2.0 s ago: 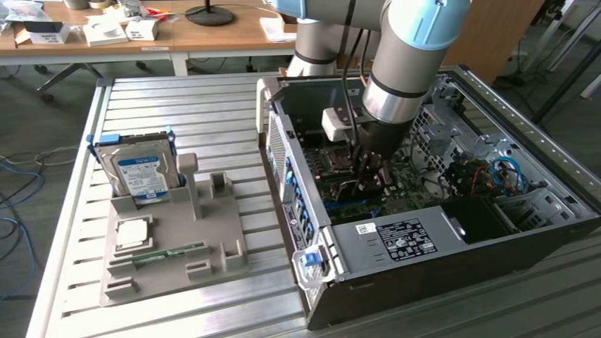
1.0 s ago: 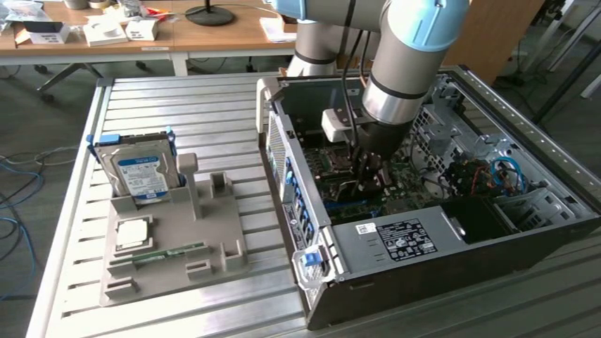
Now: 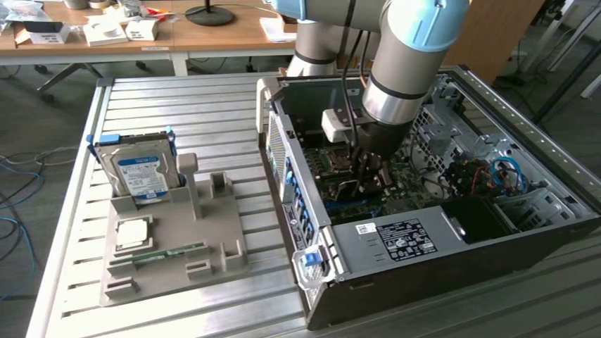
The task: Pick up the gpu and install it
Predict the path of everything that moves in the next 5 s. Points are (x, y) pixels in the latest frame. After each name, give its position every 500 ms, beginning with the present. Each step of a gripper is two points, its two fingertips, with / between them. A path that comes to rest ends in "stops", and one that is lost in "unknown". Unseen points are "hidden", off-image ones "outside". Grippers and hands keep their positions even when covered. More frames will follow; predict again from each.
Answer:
gripper: (354, 183)/(359, 194) (354, 183)/(359, 194) (354, 182)/(359, 192) (355, 179)/(361, 189) (357, 173)/(363, 184) (359, 167)/(365, 177) (362, 161)/(367, 171) (363, 155)/(369, 166) (365, 149)/(371, 160) (367, 143)/(374, 154) (369, 138)/(376, 149)

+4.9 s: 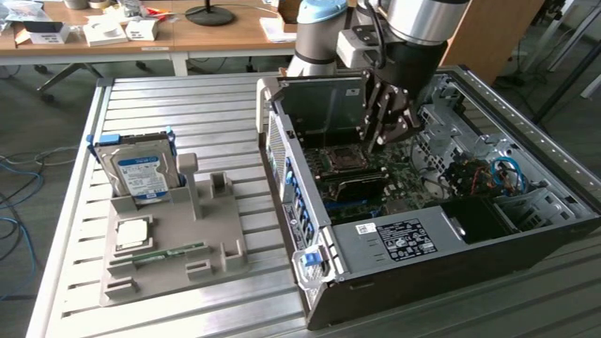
gripper: (369, 139)/(375, 149) (369, 138)/(376, 149) (369, 138)/(376, 149) (369, 138)/(376, 149) (371, 141)/(374, 146) (372, 143)/(372, 143) (372, 143)/(372, 144) (371, 147)/(371, 148) (369, 151)/(369, 152) (368, 156)/(368, 156) (368, 156)/(368, 157)

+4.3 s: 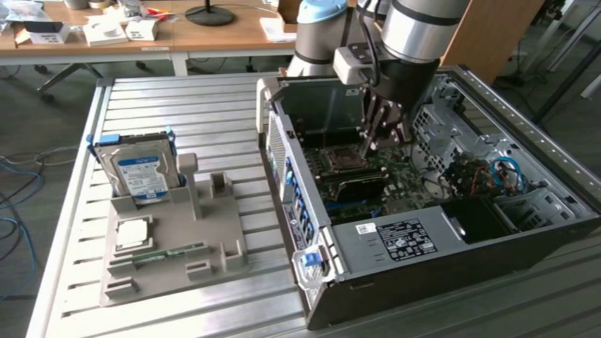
gripper: (368, 154)/(369, 154) (368, 156)/(368, 157) (367, 157)/(367, 157) (366, 160)/(366, 160) (366, 162)/(366, 162) (366, 162)/(366, 162) (366, 162)/(366, 162) (365, 164)/(365, 164) (364, 166)/(364, 166) stops

